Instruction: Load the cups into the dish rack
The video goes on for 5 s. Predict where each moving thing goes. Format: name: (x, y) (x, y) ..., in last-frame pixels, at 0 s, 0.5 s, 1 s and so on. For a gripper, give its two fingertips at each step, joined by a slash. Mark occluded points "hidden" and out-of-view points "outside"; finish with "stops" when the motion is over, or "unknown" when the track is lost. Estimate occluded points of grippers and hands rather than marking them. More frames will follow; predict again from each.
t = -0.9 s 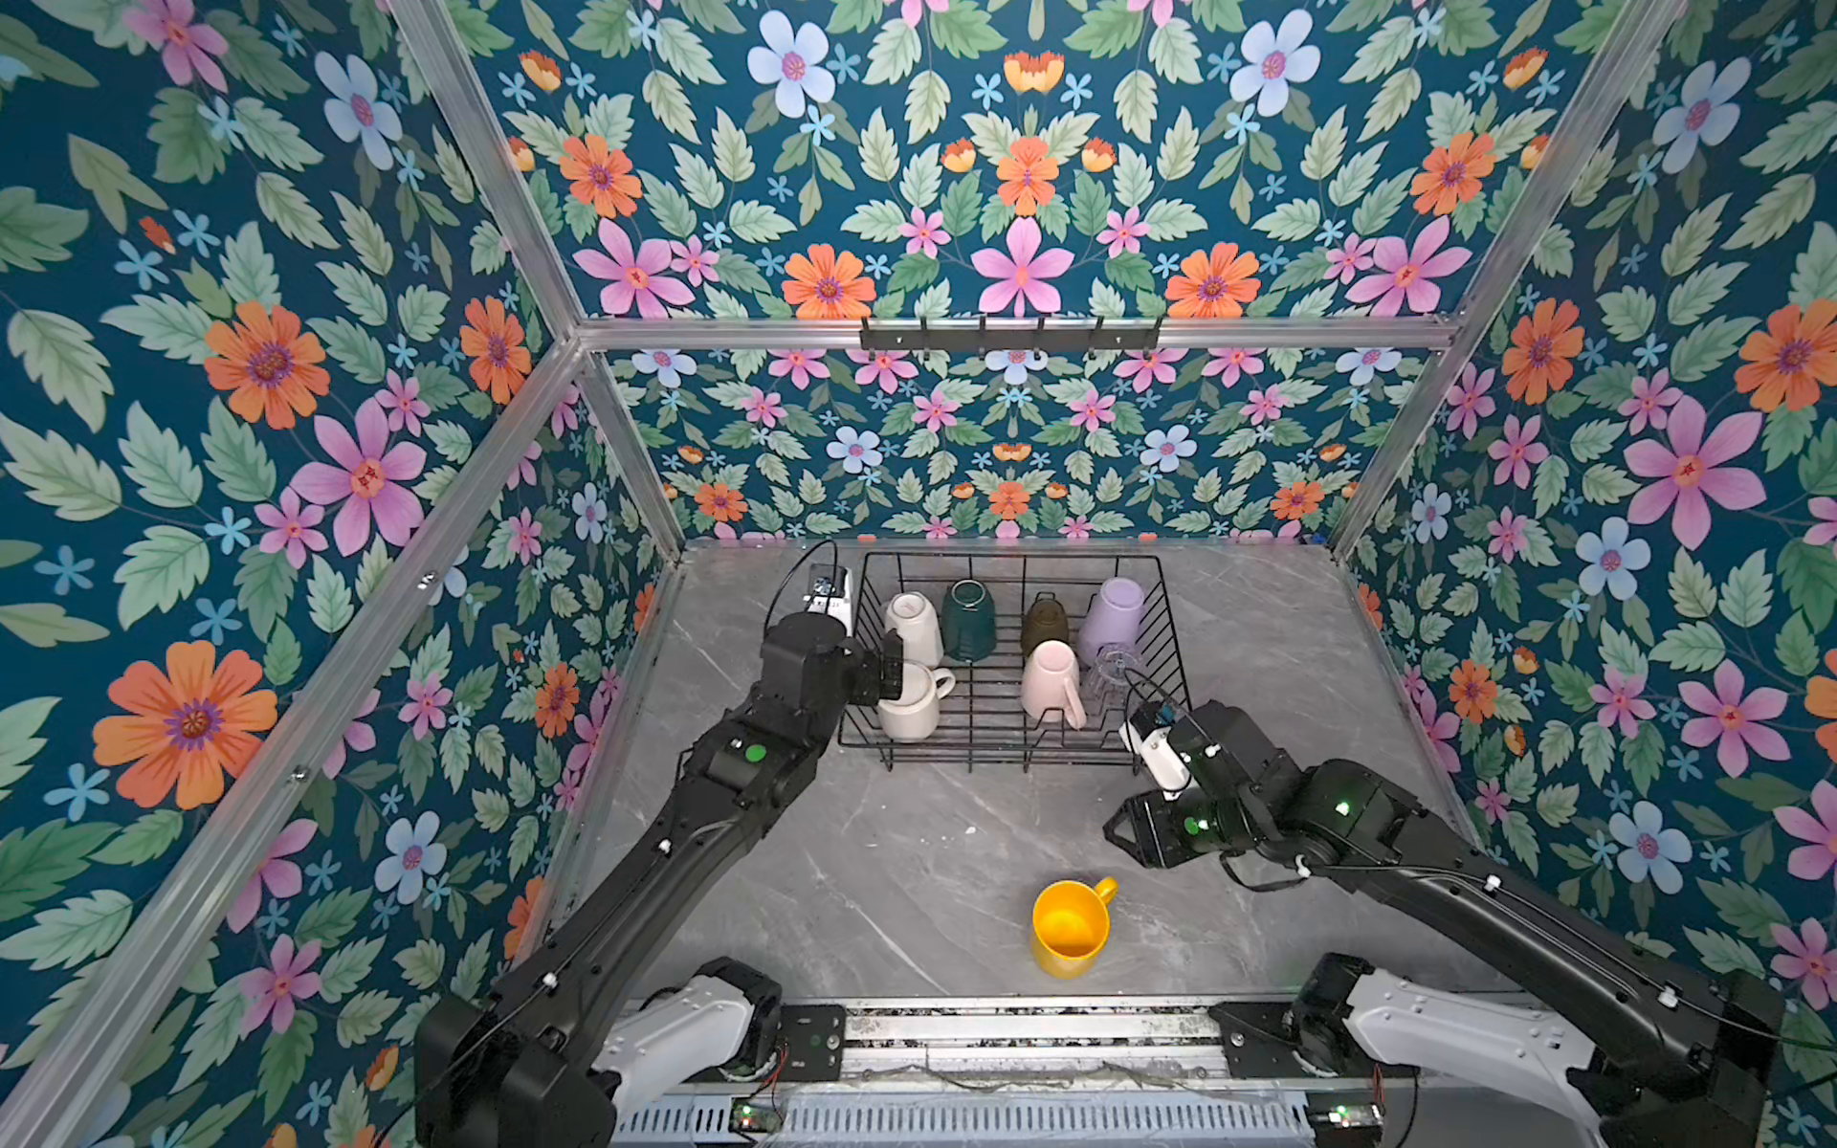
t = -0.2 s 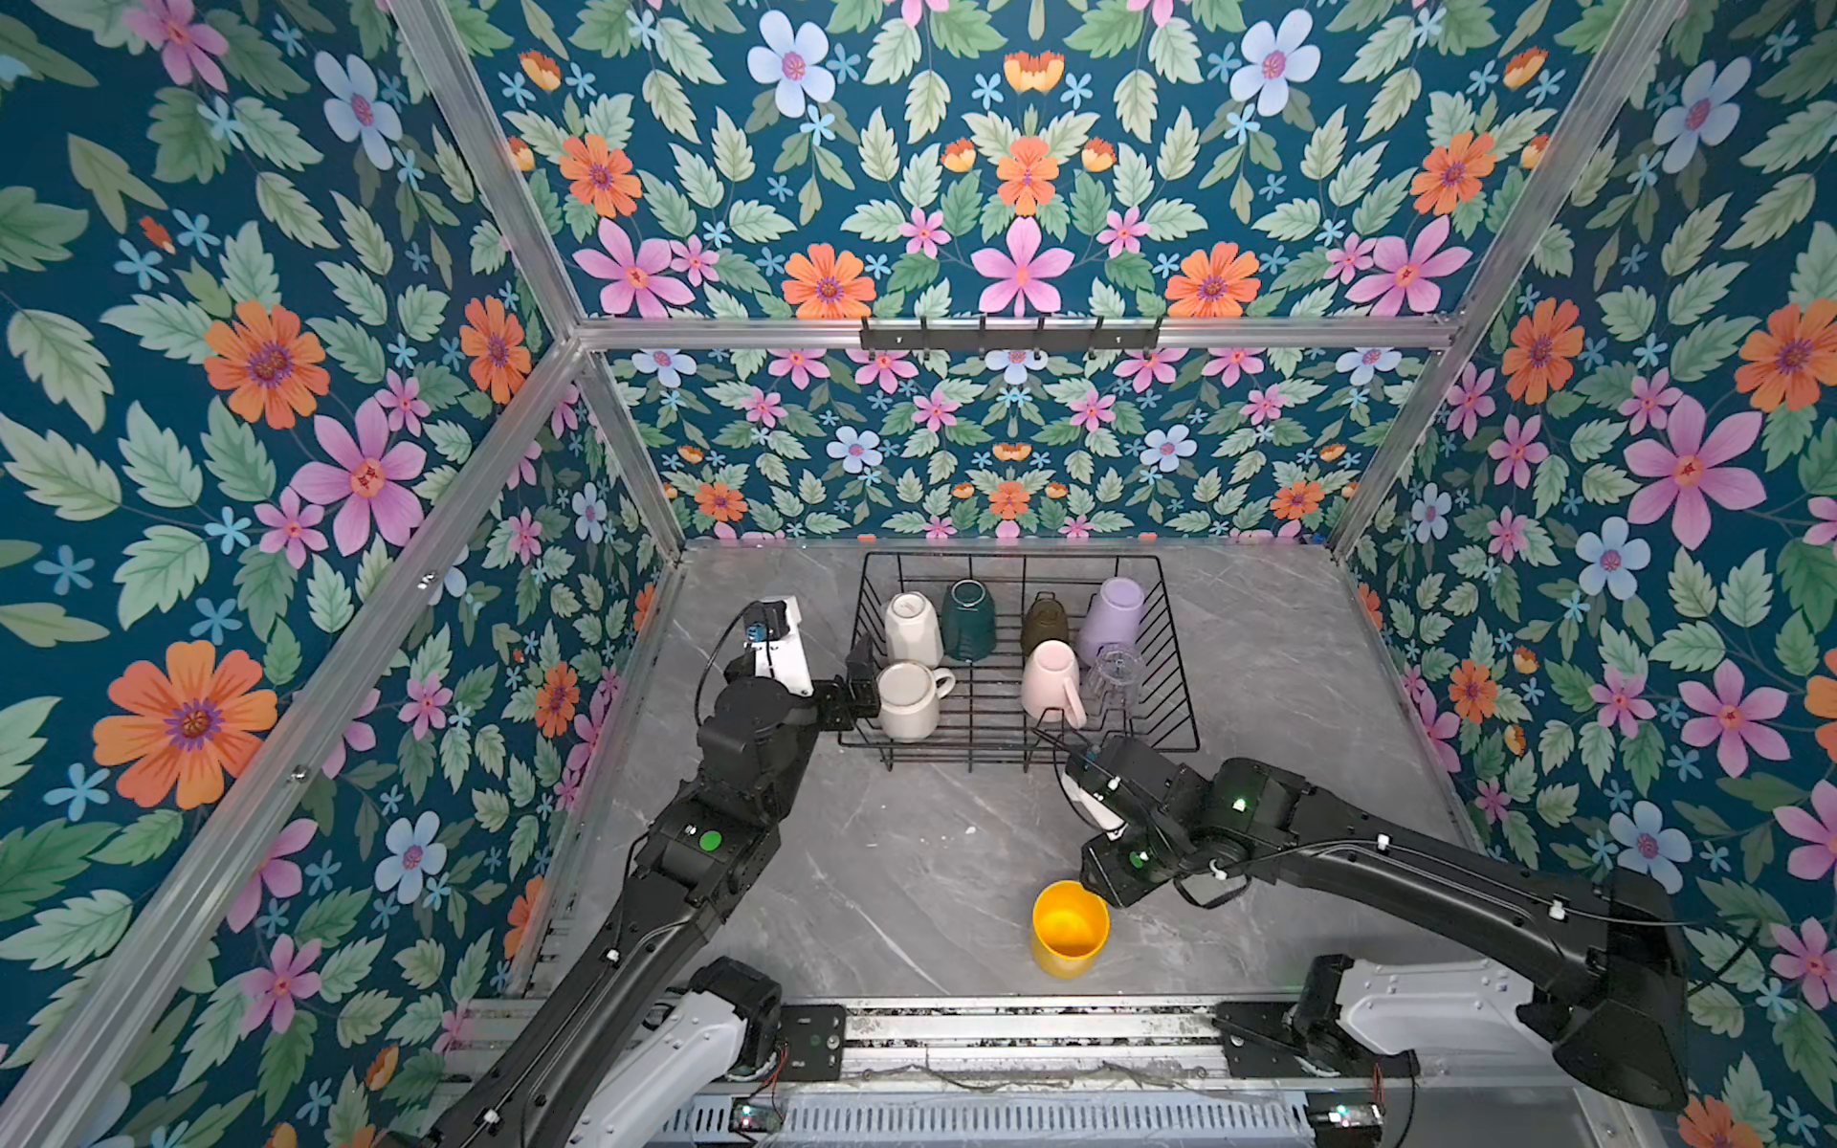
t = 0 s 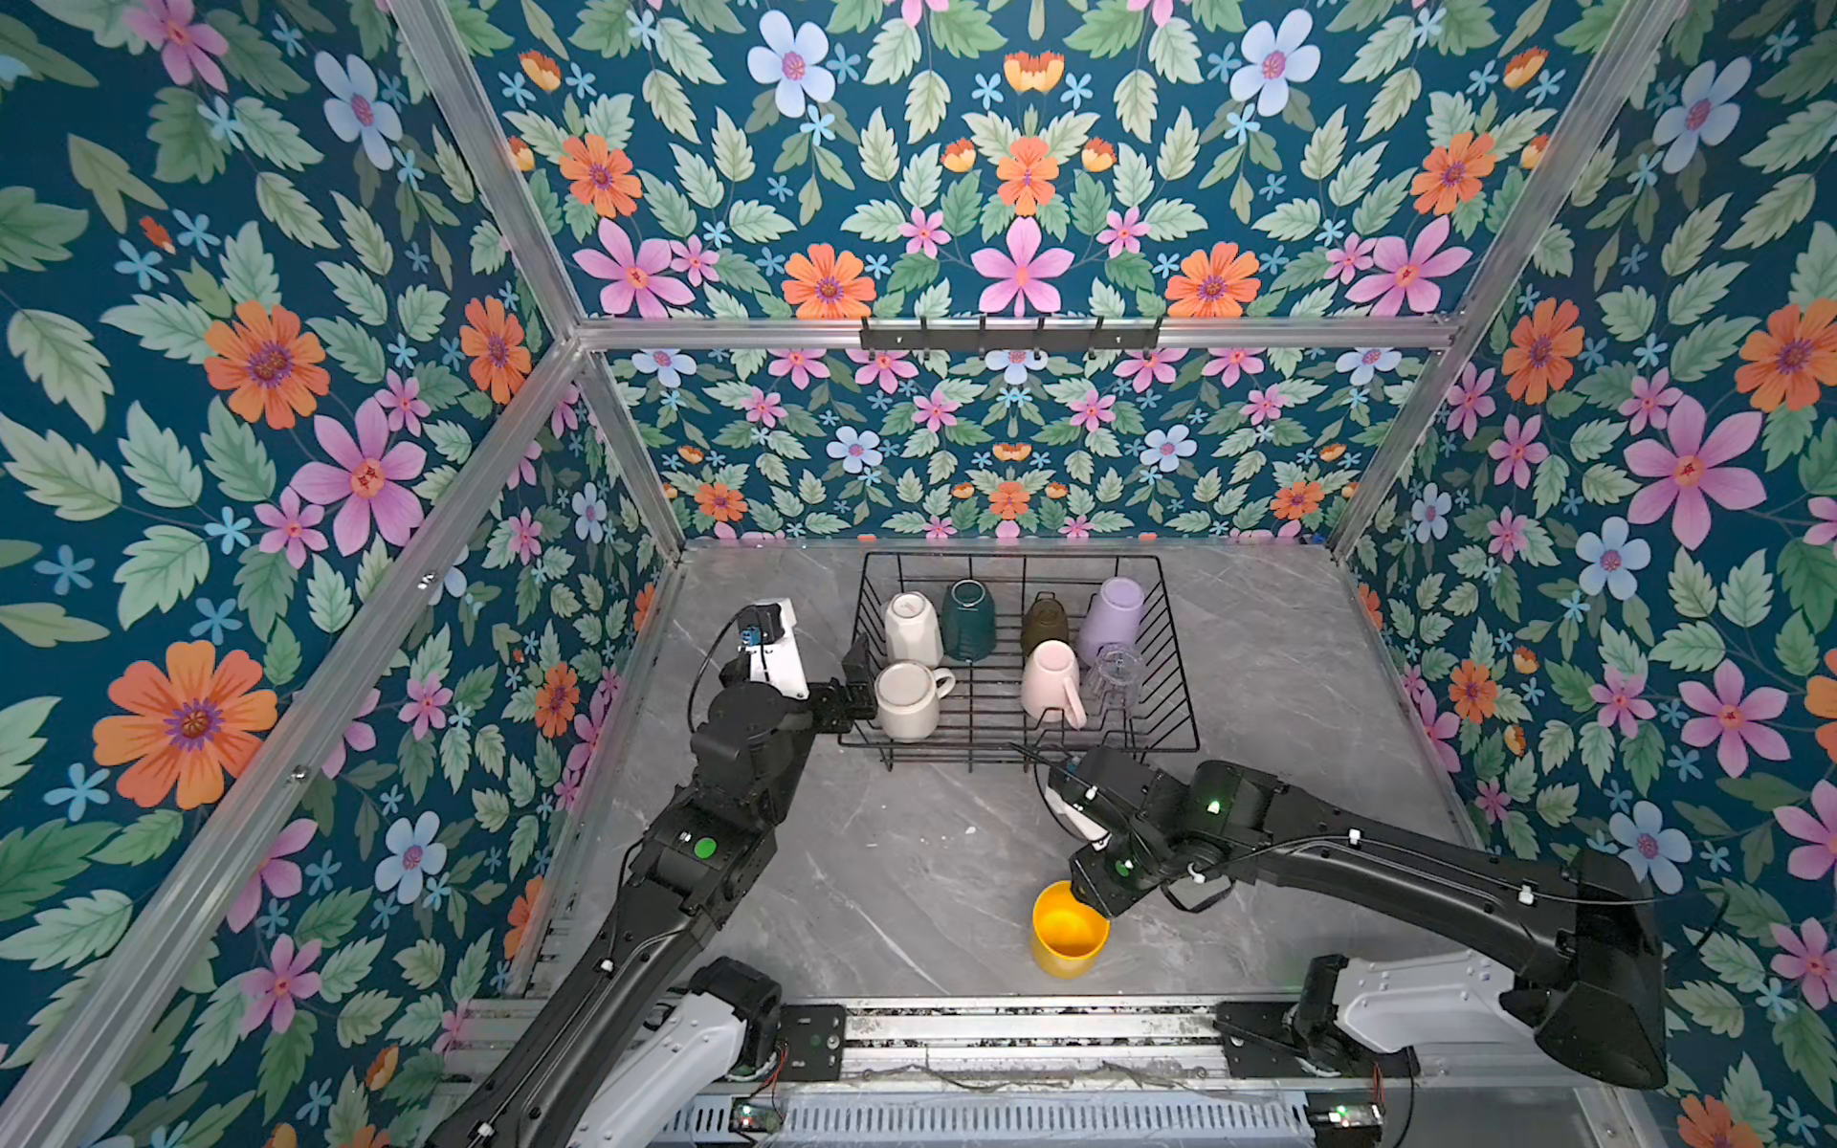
yellow mug: (1071, 924) (1068, 924) (1055, 910) (1063, 848) (1056, 747) (1017, 720) (981, 725) (963, 729) (956, 726) (959, 726) (953, 683)
robot's left gripper: (781, 641)/(864, 639) (770, 645)/(855, 642) (752, 654)/(839, 647) (782, 655)/(864, 657) (913, 662)/(965, 719) (949, 683)/(982, 757) (957, 688)/(984, 767) (968, 695)/(986, 768) (968, 699)/(985, 768) (965, 698)/(985, 763) (944, 661)/(982, 712)
robot's right gripper: (1075, 897)/(1099, 881) (1070, 896)/(1088, 882) (1074, 889)/(1078, 887) (1096, 839)/(1100, 838) (1098, 741)/(1100, 742) (1056, 704)/(1057, 705) (1014, 721)/(1014, 721) (999, 721)/(999, 722) (987, 720)/(988, 720) (990, 719)/(991, 720) (1046, 707)/(1076, 709)

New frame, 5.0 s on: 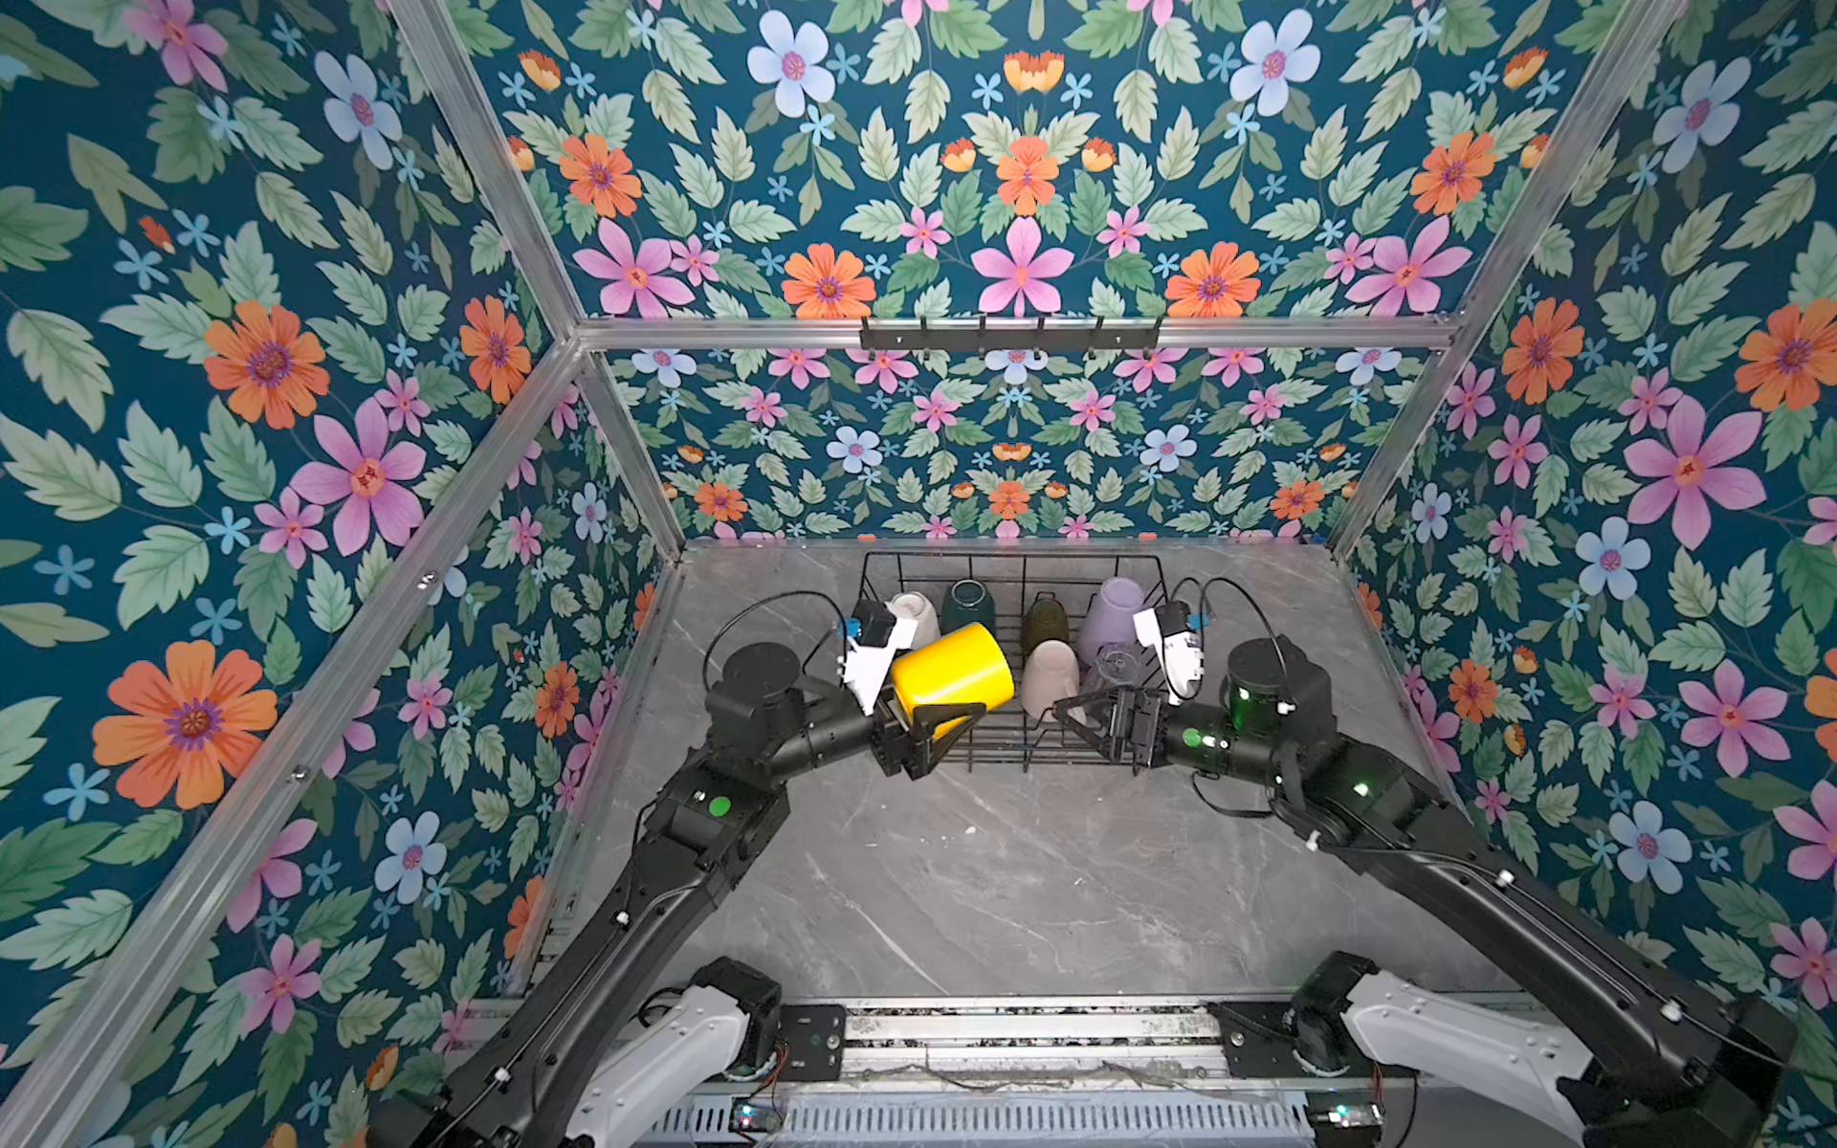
yellow mug: (953, 680) (959, 640) (976, 654) (978, 661) stops
robot's left gripper: (942, 657)/(982, 704) (930, 638)/(984, 657) (943, 646)/(1001, 663) (955, 659)/(1010, 679) (955, 672)/(1008, 692) (958, 673)/(1009, 694) (951, 668)/(1009, 692) (937, 634)/(1003, 657) (766, 655)/(847, 653) (689, 744)/(764, 722) (703, 730)/(775, 713)
robot's right gripper: (1055, 707)/(1089, 710) (1187, 714)/(1241, 738) (1183, 721)/(1244, 744) (1178, 728)/(1240, 748) (1174, 733)/(1235, 752) (1172, 732)/(1233, 751) (1171, 729)/(1232, 749) (1170, 701)/(1236, 714) (1208, 701)/(1277, 723) (1243, 715)/(1318, 733) (1234, 712)/(1307, 725)

